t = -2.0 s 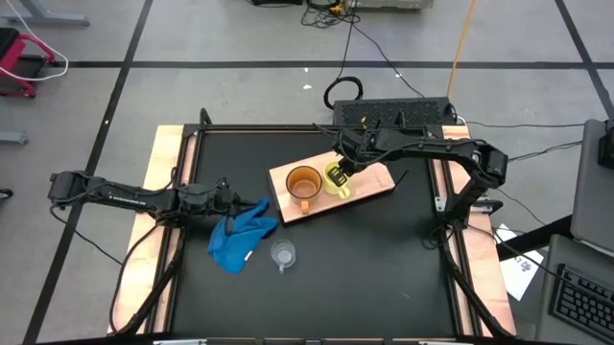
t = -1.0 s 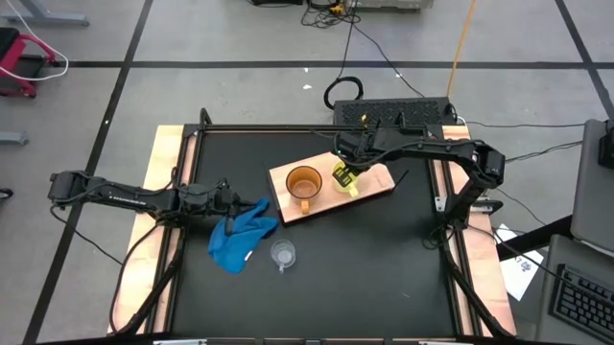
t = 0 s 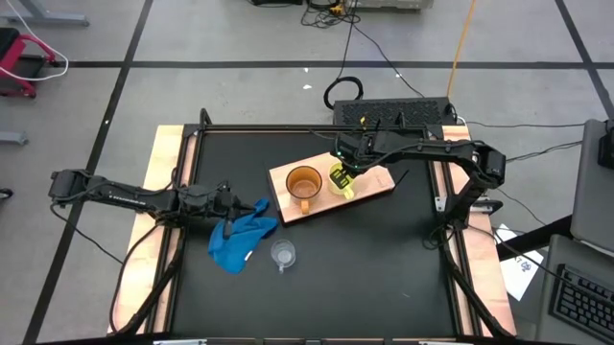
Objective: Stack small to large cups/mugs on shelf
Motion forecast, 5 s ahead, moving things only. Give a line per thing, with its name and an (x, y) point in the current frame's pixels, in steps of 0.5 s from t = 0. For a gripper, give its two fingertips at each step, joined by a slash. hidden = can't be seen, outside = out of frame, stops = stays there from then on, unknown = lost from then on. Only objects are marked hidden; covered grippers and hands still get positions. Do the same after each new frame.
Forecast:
right gripper: (339, 179)/(343, 184) (339, 179)/(343, 184) (338, 181)/(342, 186) (337, 182)/(342, 187) (337, 182)/(342, 187) (342, 177)/(347, 182) (342, 177)/(348, 183) (342, 177)/(349, 183) (355, 179)/(361, 185) (372, 171)/(375, 175) (386, 182)/(387, 186)

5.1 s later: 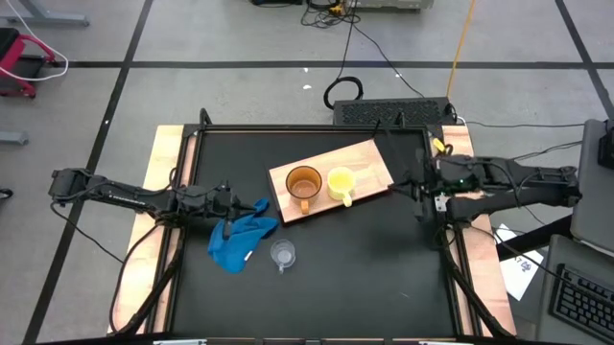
left gripper: (257, 211)/(257, 208) (257, 211)/(257, 208) (257, 211)/(257, 208) (257, 211)/(257, 208) (257, 211)/(257, 208) (259, 214)/(259, 211) (263, 223)/(263, 220) (271, 236)/(272, 233) (286, 256)/(289, 252) (283, 266)/(293, 260) (282, 264)/(291, 258)
right gripper: (389, 186)/(390, 189) (389, 211)/(389, 214) (386, 221)/(386, 224) (384, 226)/(385, 229) (384, 220)/(384, 222) stops

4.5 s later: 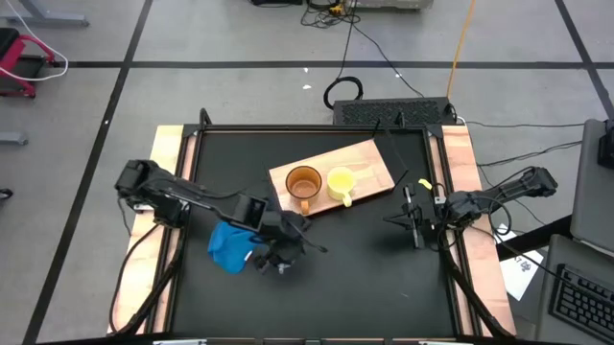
small clear cup: (283, 254) (283, 255) (283, 256) (287, 258) (293, 261) (304, 259) (321, 249) (335, 234) (352, 219) (363, 206) (357, 216)
left gripper: (283, 266)/(293, 260) (282, 264)/(291, 258) (281, 261)/(289, 257) (283, 259)/(289, 255) (287, 258)/(292, 254) (296, 253)/(300, 250) (311, 243)/(315, 240) (326, 229)/(330, 226) (341, 214)/(344, 211) (350, 200)/(354, 198) (347, 211)/(351, 208)

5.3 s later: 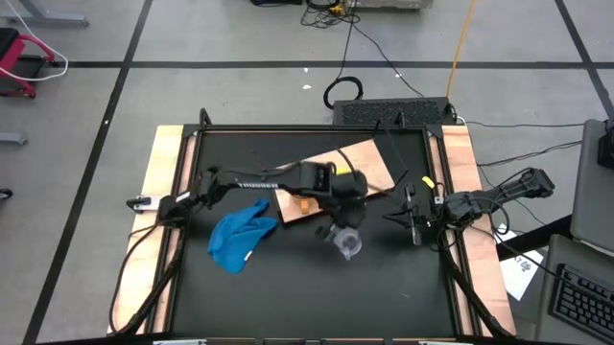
small clear cup: (347, 241) (344, 253) (341, 254) stops
left gripper: (339, 237)/(342, 234) (337, 252)/(341, 249) (335, 254)/(339, 251) (335, 254)/(339, 251) (334, 256)/(338, 253) (333, 257)/(338, 255) (332, 259)/(339, 255) (330, 260)/(340, 254) (329, 257)/(339, 252) (328, 255)/(337, 249) (321, 249)/(331, 243)

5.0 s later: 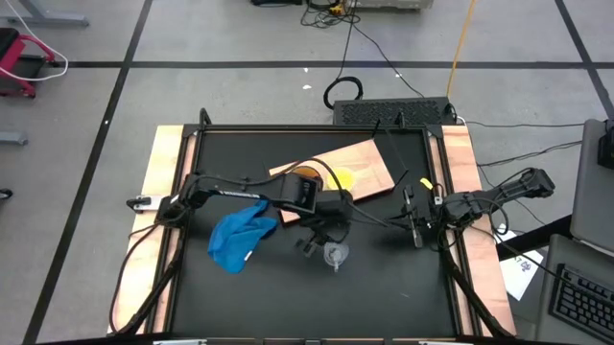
left gripper: (321, 249)/(331, 243) (299, 243)/(309, 238) (273, 231)/(280, 223) (273, 227)/(277, 221) (273, 222)/(274, 218) (267, 218)/(267, 214) stops
right gripper: (382, 218)/(382, 220) (382, 218)/(382, 221) (382, 219)/(382, 222) (383, 221)/(383, 224) (384, 222)/(384, 225) (384, 223)/(384, 226) (383, 219)/(383, 222) (371, 216)/(371, 219) (356, 219)/(356, 223) (344, 231)/(347, 235) (336, 241)/(343, 246)

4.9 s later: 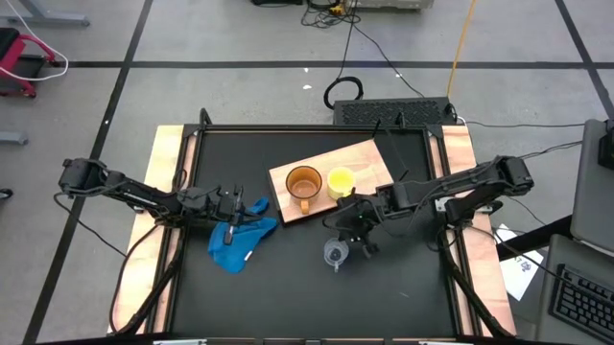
small clear cup: (336, 253) (336, 253) (336, 253) (336, 253) (337, 252) (337, 252) (343, 251) (359, 242) (370, 229) (375, 213) (378, 196)
right gripper: (337, 241)/(343, 245) (335, 245)/(343, 250) (335, 245)/(342, 251) (334, 246)/(342, 252) (336, 247)/(342, 251) (338, 248)/(342, 251) (343, 245)/(347, 248) (360, 236)/(364, 239) (371, 223)/(375, 226) (375, 207)/(379, 210) (378, 190)/(382, 193)

